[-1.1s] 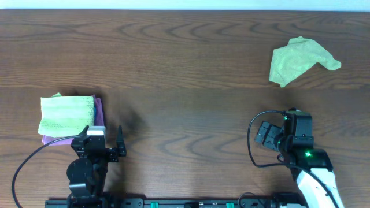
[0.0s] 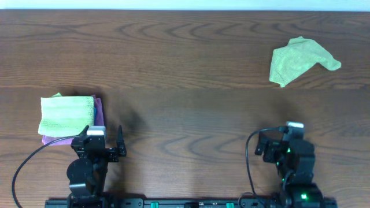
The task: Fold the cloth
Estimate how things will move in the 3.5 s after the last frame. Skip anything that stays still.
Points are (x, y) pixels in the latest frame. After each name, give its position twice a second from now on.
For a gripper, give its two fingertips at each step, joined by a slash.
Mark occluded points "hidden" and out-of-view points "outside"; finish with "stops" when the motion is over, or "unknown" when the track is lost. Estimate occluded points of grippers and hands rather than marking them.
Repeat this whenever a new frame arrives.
robot's right gripper: (260, 133)/(289, 137) (260, 132)/(291, 131) (265, 129)/(297, 129) (269, 131)/(301, 133) (265, 133)/(297, 134) (260, 141)/(290, 141) stops

